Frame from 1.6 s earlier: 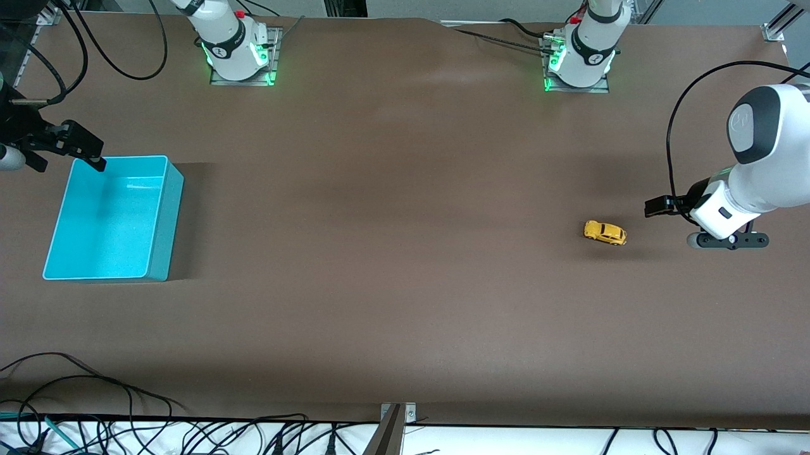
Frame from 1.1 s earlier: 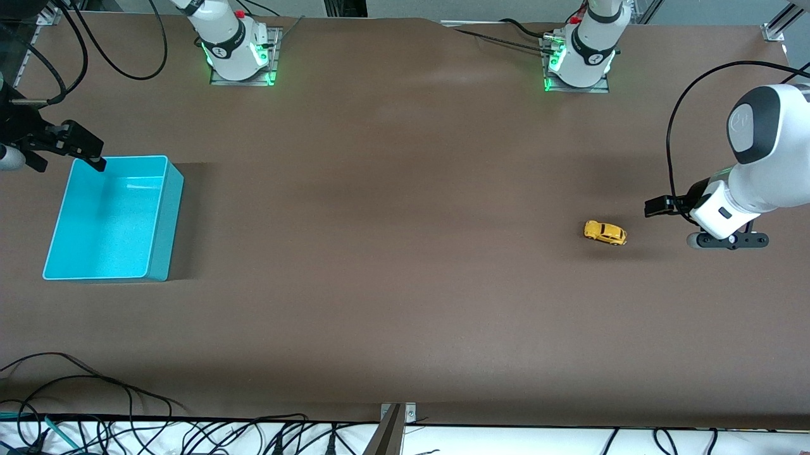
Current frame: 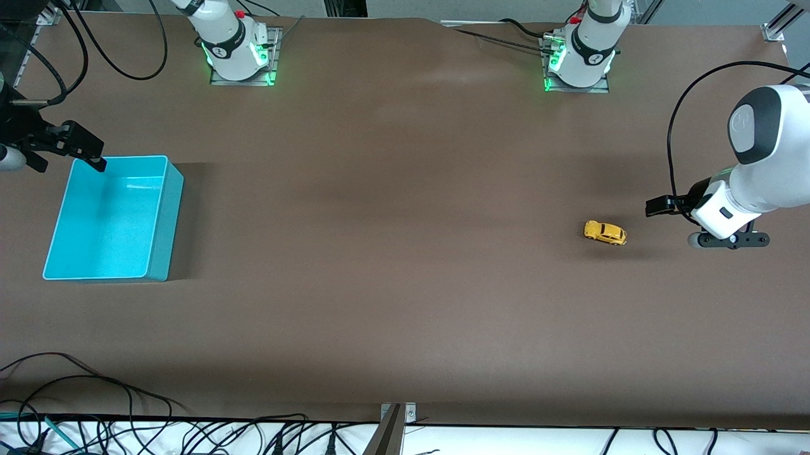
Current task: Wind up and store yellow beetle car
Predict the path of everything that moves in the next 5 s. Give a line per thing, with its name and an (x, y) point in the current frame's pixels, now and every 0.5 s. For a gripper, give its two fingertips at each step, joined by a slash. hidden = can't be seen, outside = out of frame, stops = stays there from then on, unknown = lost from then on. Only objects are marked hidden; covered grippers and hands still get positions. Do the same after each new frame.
yellow beetle toy car: (605, 233) (605, 233) (605, 233) (605, 233) (605, 233) (605, 233) (605, 233) (600, 239) (576, 240) (551, 241) (551, 242)
robot's left gripper: (648, 212)/(687, 212) (648, 211)/(687, 211) (648, 215)/(684, 203) (642, 223)/(664, 194) (626, 241)/(633, 209) (613, 246)/(616, 215) (607, 242)/(609, 224) (606, 246)/(606, 231) (571, 243)/(569, 228) (551, 248)/(549, 234) (553, 250)/(552, 235)

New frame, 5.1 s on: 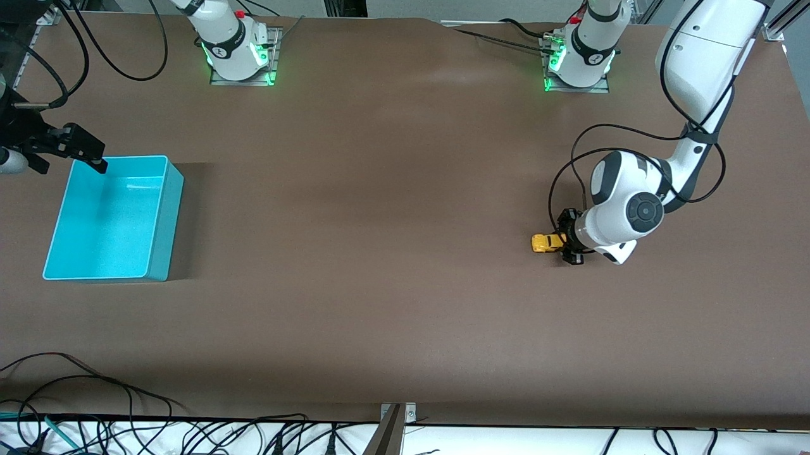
yellow beetle toy car: (552, 243) (568, 244) (585, 244) (605, 245) (613, 245) (618, 245) (578, 243) (462, 237) (287, 229) (228, 227) (211, 227)
robot's left gripper: (556, 250)/(554, 235) (573, 251)/(570, 236) (589, 252)/(587, 237) (611, 253)/(610, 238) (619, 253)/(619, 238) (623, 254)/(622, 239) (623, 261)/(621, 231) (622, 265)/(621, 233) (631, 263)/(640, 232) (639, 253)/(661, 226) (634, 240)/(666, 221)

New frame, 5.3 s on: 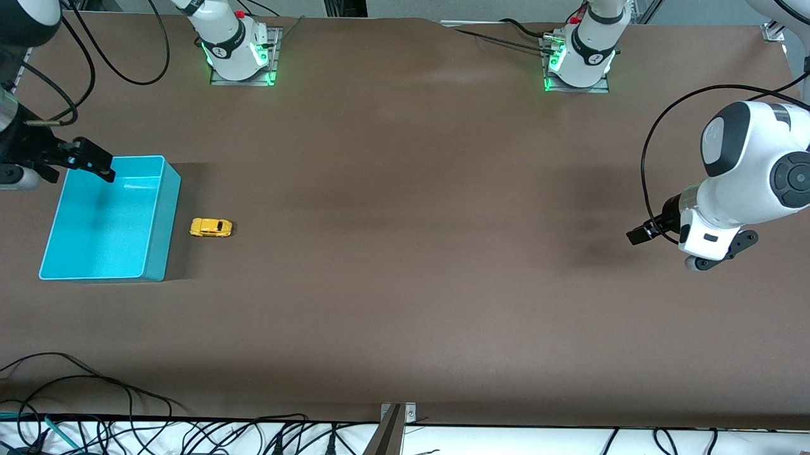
yellow beetle toy car: (211, 227) (211, 227) (211, 227) (211, 227) (211, 227) (211, 227) (211, 227) (211, 227) (211, 227) (205, 224) (194, 217)
robot's left gripper: (630, 235)/(664, 217) (629, 232)/(663, 214) (629, 231)/(663, 214) (628, 230)/(662, 213) (625, 229)/(660, 212) (634, 219)/(674, 210) (647, 200)/(688, 194) stops
robot's right gripper: (59, 178)/(110, 178) (83, 180)/(131, 178) (115, 200)/(160, 195) (158, 233)/(195, 214) (183, 226)/(210, 199) (186, 225)/(204, 194) (195, 234)/(207, 203) (202, 239)/(213, 209) (206, 238)/(214, 215) (208, 236)/(212, 222) (194, 229)/(198, 214)

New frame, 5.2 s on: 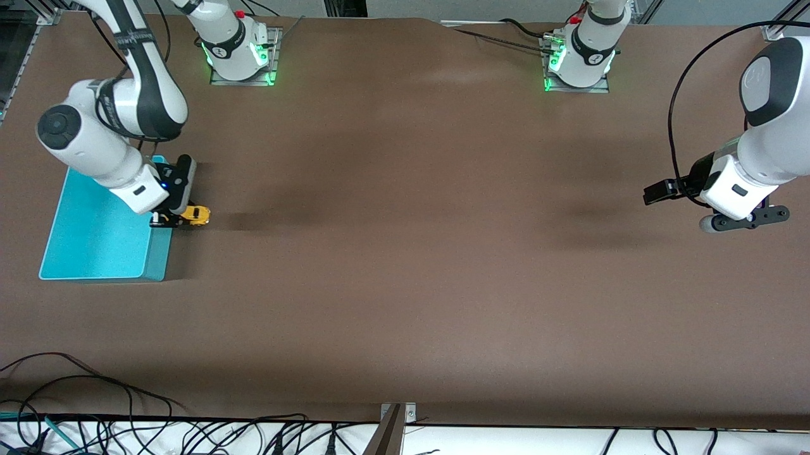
yellow beetle toy car: (190, 215) (149, 206) (123, 203) (123, 205) (128, 208) (134, 211) stops
robot's right gripper: (185, 222)/(189, 207) (140, 214)/(143, 198) (119, 210)/(120, 195) (129, 213)/(128, 199) (135, 215)/(134, 200) (107, 233)/(111, 200) (96, 233)/(116, 198) (108, 194)/(147, 170) (121, 163)/(164, 151) (112, 131)/(159, 123) (96, 119)/(147, 112)

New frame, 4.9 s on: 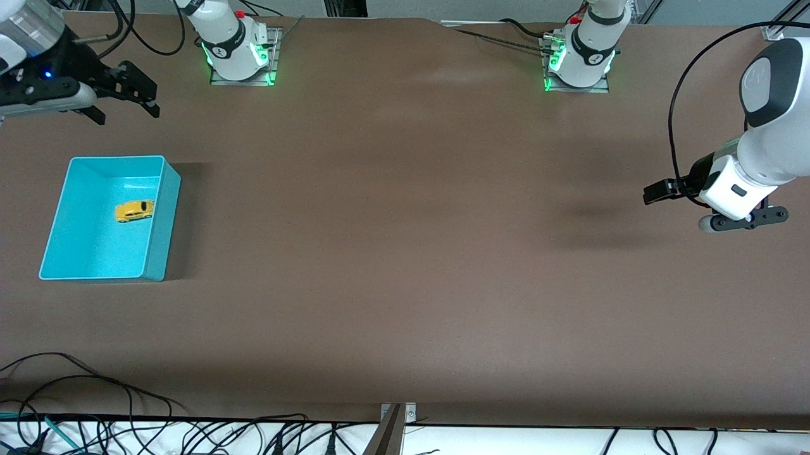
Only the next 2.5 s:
robot's left gripper: (646, 199)/(687, 193) (646, 199)/(687, 193) (662, 190)/(706, 187) (666, 179)/(712, 176) (668, 172)/(714, 169) (665, 170)/(711, 169)
robot's right gripper: (103, 120)/(153, 113) (88, 130)/(138, 124) (88, 128)/(138, 122) (88, 130)/(138, 124) (81, 130)/(131, 124) (81, 130)/(131, 124)

